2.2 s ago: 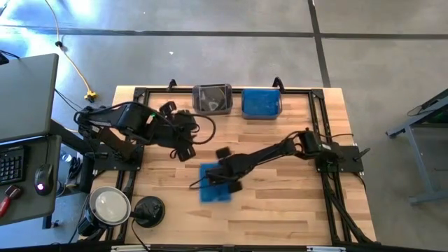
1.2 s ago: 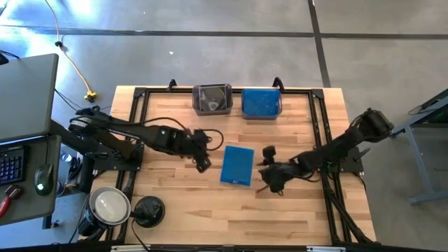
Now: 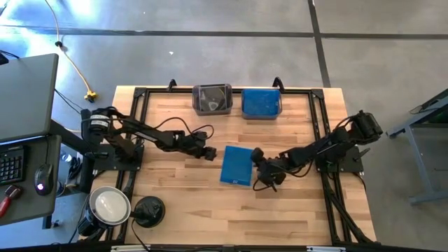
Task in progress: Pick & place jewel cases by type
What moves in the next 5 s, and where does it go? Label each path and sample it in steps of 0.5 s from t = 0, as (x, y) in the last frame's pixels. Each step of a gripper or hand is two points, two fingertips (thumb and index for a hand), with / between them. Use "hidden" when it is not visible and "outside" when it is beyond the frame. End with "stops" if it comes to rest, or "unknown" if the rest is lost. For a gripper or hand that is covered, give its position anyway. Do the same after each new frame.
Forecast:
blue translucent jewel case: (237, 166) (237, 166) (236, 167) (234, 169) (234, 173) (238, 177) (244, 158) (258, 126) (264, 114) (264, 104) (259, 103)
robot's left gripper: (210, 154)/(216, 156) (222, 157)/(228, 158) (228, 158)/(233, 160) (227, 160)/(232, 163) (227, 163)/(232, 165) (227, 160)/(232, 162) (231, 142)/(234, 144) (235, 123)/(235, 127) (211, 121)/(216, 128) (209, 130)/(214, 137) (206, 130)/(211, 137)
robot's right gripper: (257, 170)/(253, 167) (253, 171)/(249, 168) (249, 171)/(245, 169) (244, 177)/(241, 173) (239, 169)/(237, 166) (241, 173)/(240, 173) (249, 154)/(249, 154) (268, 119)/(268, 118) (273, 116)/(273, 115) (271, 106)/(271, 105) (268, 102)/(268, 100)

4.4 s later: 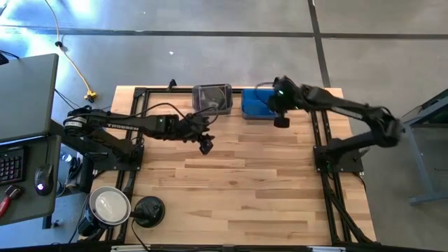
human hand: outside (291, 248)/(297, 241) (300, 247)/(305, 237) (307, 246)/(311, 232) outside outside outside outside outside outside outside
robot's left gripper: (209, 129)/(214, 136) (207, 131)/(212, 138) (206, 130)/(211, 137) (206, 130)/(211, 137) (190, 120)/(196, 126) (174, 119)/(177, 127) (173, 128)/(174, 137) (176, 131)/(178, 139) (179, 143)/(178, 152) stops
robot's right gripper: (271, 107)/(271, 106) (268, 103)/(268, 102) (271, 100)/(271, 94) (275, 93)/(276, 87) (294, 86)/(295, 81) (290, 113)/(290, 108) (295, 146)/(293, 142) (287, 140)/(286, 135) stops

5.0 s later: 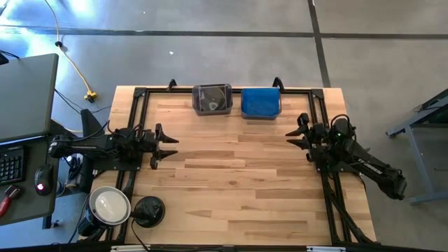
human hand: outside outside outside outside outside outside outside outside (29, 171)/(39, 172) (41, 168)/(53, 173) (44, 168)/(55, 175)

